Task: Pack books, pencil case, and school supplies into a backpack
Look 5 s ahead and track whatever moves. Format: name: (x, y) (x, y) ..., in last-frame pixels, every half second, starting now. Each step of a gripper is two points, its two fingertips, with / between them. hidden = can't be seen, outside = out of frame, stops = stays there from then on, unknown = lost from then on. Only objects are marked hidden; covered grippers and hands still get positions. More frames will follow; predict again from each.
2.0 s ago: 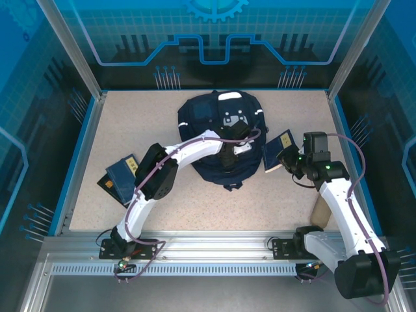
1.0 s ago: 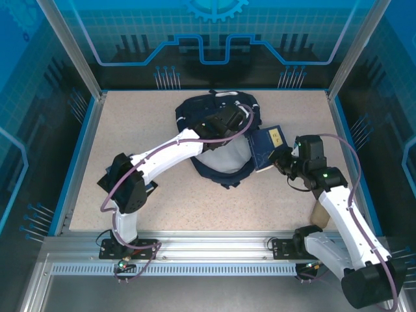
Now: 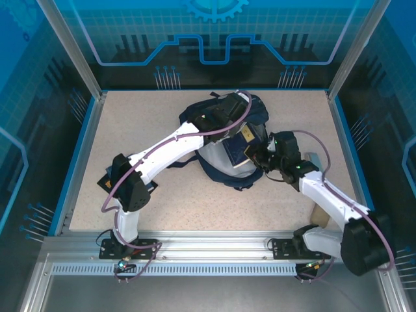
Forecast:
navy backpack: (224, 140) (225, 140) (226, 140) (224, 140) (217, 138) stops
navy book with yellow label: (242, 144) (235, 138) (229, 131) (225, 128) hidden hidden hidden hidden hidden hidden hidden
blue book with yellow label: (129, 179) (129, 179) (129, 179) (129, 179) (129, 179) (129, 179) (130, 180) (136, 181) (144, 184) (147, 186) (147, 186)
left gripper: (225, 136)/(222, 138) (227, 134)/(224, 136) (229, 132)/(226, 133) (228, 132)/(226, 133) (217, 132)/(215, 142) (176, 149)/(177, 158) (151, 166)/(153, 171) (155, 173)/(155, 177) (154, 172)/(145, 182) (150, 173)/(136, 193) (148, 177)/(133, 201)
right gripper: (244, 151)/(246, 155) (238, 145)/(239, 149) (232, 140)/(233, 143) (237, 143)/(239, 150) (253, 150)/(252, 158) (235, 145)/(233, 154) (207, 151)/(207, 159) (195, 153)/(196, 160) (181, 161)/(182, 169) (167, 169)/(172, 180) (160, 175)/(166, 188)

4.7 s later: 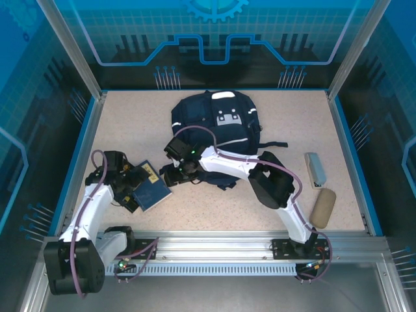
blue book with yellow label: (147, 186) (147, 186) (151, 182) (153, 180) (153, 180) (154, 179) (155, 178) (155, 178) (155, 175) (152, 171) (158, 148)
left gripper: (147, 174)/(132, 198) (150, 178)/(134, 202) (154, 177)/(138, 200) (155, 178)/(140, 199) (154, 180)/(139, 201) (155, 183)/(140, 204) (157, 185)/(144, 205) (160, 185)/(146, 204) (158, 182)/(149, 197) (154, 179)/(150, 187) (160, 158)/(158, 163)
right gripper: (162, 173)/(169, 185) (159, 177)/(164, 189) (161, 178)/(172, 191) (162, 177)/(175, 190) (163, 177)/(176, 190) (166, 176)/(179, 189) (167, 175)/(181, 189) (167, 175)/(181, 188) (168, 174)/(182, 187) (169, 173)/(183, 183) (175, 157)/(189, 170)

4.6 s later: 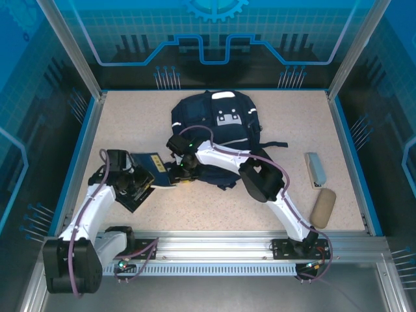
blue book with yellow label: (151, 170) (159, 142) (166, 119) (171, 119) (172, 121) (174, 124) (199, 130) (241, 137) (274, 146) (275, 155) (271, 157)
left gripper: (153, 179)/(151, 185) (162, 152)/(159, 158) (170, 131)/(167, 136) (174, 129)/(172, 135) (175, 131)/(173, 139) (176, 134)/(174, 144) (191, 140)/(188, 150) (215, 148)/(211, 157) (234, 157)/(228, 164) (228, 162)/(223, 166) (222, 159)/(220, 161)
right gripper: (170, 172)/(183, 183) (177, 153)/(191, 167) (182, 135)/(195, 153) (185, 120)/(190, 142) (185, 124)/(190, 139) (186, 128)/(189, 136) (209, 134)/(212, 139) (247, 142)/(249, 146) (278, 152)/(280, 155) (279, 161)/(280, 164) (276, 161)/(277, 164)

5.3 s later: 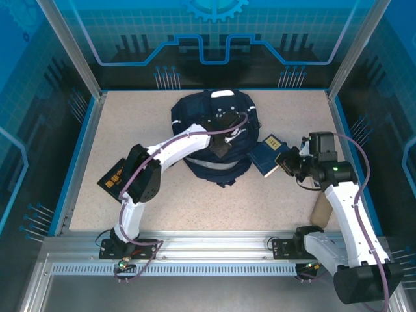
blue book with yellow label: (269, 155) (270, 147) (272, 150) (247, 150) (229, 140) (222, 136) (215, 132) hidden hidden hidden hidden
left gripper: (222, 155)/(219, 157) (219, 141)/(217, 143) (221, 140)/(218, 142) (221, 140)/(219, 141) (220, 136)/(218, 138) (220, 133)/(217, 134) (220, 129)/(217, 131) (207, 133)/(205, 136) (195, 136)/(193, 141) (182, 141)/(181, 148) (168, 155)/(168, 159)
right gripper: (275, 160)/(276, 163) (277, 156)/(278, 159) (276, 158)/(277, 161) (255, 154)/(256, 157) (235, 144)/(236, 147) (228, 142)/(229, 145) (220, 140)/(222, 144) (229, 140)/(230, 146) (238, 140)/(238, 148) (243, 141)/(242, 150) (232, 144)/(231, 152)

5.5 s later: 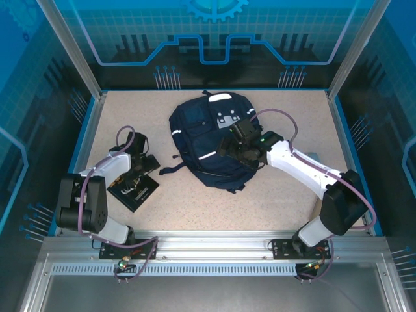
black book with orange title: (129, 185) (144, 185) (161, 187) (161, 187) (161, 187) (161, 187) (163, 184) (170, 176) (171, 175) (170, 174) (160, 160)
left gripper: (153, 169)/(155, 172) (167, 166)/(166, 171) (180, 164)/(175, 172) (154, 171)/(137, 190) (154, 174)/(136, 196) (156, 177)/(138, 198) (159, 176)/(142, 194) (164, 162)/(151, 178) (166, 162)/(155, 177) (161, 170)/(155, 177) (152, 159)/(149, 164)
right gripper: (220, 147)/(219, 155) (217, 148)/(216, 156) (209, 151)/(209, 159) (179, 170)/(183, 180) (170, 176)/(176, 186) (169, 177)/(177, 187) (171, 176)/(180, 186) (175, 175)/(184, 185) (176, 175)/(185, 184) (177, 174)/(186, 184) (178, 157)/(184, 168)

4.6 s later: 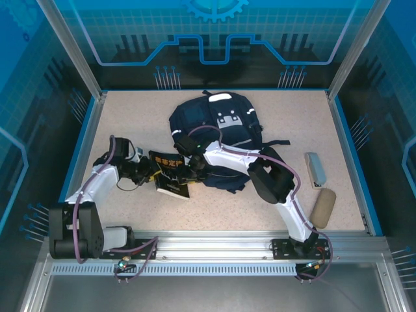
black book with orange title: (170, 174) (159, 158) (181, 128) (184, 120) (187, 112) (189, 106) (188, 111) (203, 122) (241, 132) (275, 141) (275, 146)
left gripper: (161, 172)/(155, 177) (150, 157)/(148, 162) (172, 127)/(169, 131) (176, 121)/(174, 125) (180, 114)/(178, 120) (184, 109)/(182, 115) (180, 115)/(179, 124) (181, 124)/(182, 136) (203, 135)/(202, 147) (231, 158)/(226, 167) (238, 166)/(231, 174)
right gripper: (177, 174)/(186, 184) (179, 155)/(184, 165) (209, 135)/(224, 148) (207, 126)/(217, 142) (205, 117)/(210, 136) (204, 111)/(205, 131) (204, 117)/(207, 131) (217, 126)/(220, 133) (250, 135)/(252, 139) (279, 145)/(280, 148) (278, 149)/(279, 152)

